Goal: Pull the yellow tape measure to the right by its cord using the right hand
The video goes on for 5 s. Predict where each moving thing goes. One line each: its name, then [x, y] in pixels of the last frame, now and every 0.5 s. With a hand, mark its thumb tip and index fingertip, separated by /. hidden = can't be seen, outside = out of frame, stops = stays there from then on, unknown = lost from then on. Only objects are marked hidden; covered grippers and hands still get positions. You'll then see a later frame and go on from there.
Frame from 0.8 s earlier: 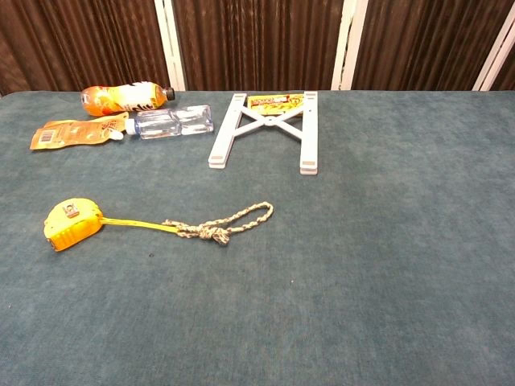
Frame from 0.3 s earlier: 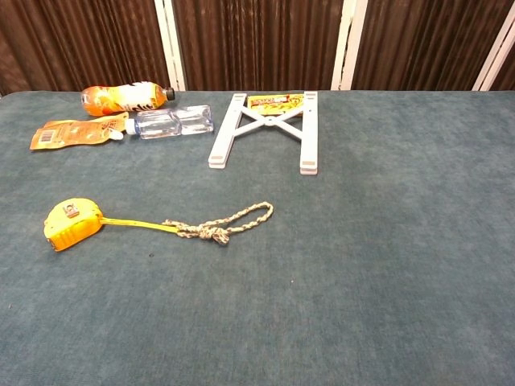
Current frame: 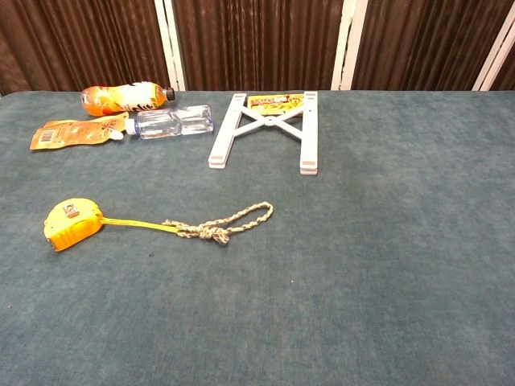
yellow tape measure: [75, 224] [75, 224] [75, 224] [75, 224] [75, 224] [75, 224] [75, 224] [75, 224] [75, 223] [91, 222] [144, 222]
knotted braided cord: [220, 226] [220, 226] [220, 226] [220, 226] [220, 226] [220, 226] [220, 226] [222, 225] [229, 217] [247, 210] [301, 198]
right robot hand: outside [513, 159]/[464, 97] [399, 190]/[361, 133] [300, 215]/[274, 165] [269, 216]/[254, 180] [262, 221]/[252, 194] [259, 222]/[255, 206] [260, 221]/[261, 212] [267, 218]/[268, 210] [286, 212]/[287, 204] [345, 197]/[345, 188]

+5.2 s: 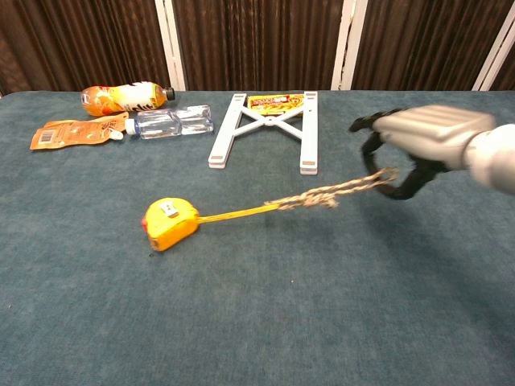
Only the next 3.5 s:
yellow tape measure: [172, 223] [309, 224] [413, 225] [483, 228] stops
knotted braided cord: [330, 192] [465, 180] [511, 194] hidden hidden [488, 199] stops

